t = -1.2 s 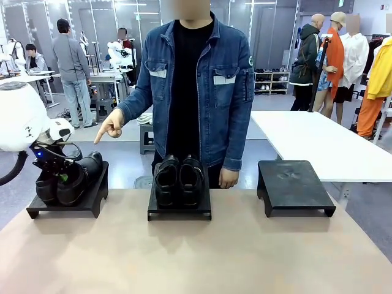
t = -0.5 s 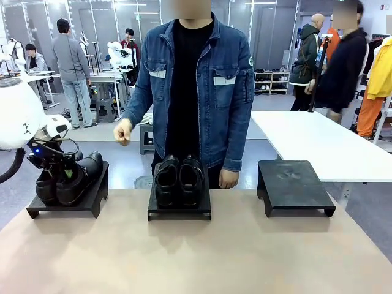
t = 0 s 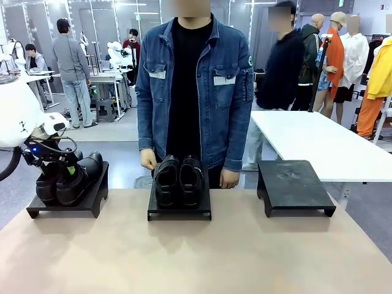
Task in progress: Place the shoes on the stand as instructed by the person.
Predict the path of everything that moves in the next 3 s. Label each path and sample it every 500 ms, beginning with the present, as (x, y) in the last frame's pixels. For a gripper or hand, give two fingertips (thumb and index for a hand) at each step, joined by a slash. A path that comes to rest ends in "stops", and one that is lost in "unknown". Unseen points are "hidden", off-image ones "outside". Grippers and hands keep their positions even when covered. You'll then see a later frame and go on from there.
human hand on the left: (154, 168)/(151, 170) (151, 176)/(148, 179) (152, 178)/(149, 181) stops
human hand on the right: (221, 185)/(224, 189) (225, 183)/(228, 187) (226, 182)/(229, 186) stops
robot's left gripper: (72, 172)/(47, 171) (72, 173)/(47, 172) (72, 173)/(47, 172) (62, 167)/(38, 168) (16, 160)/(3, 171) outside outside

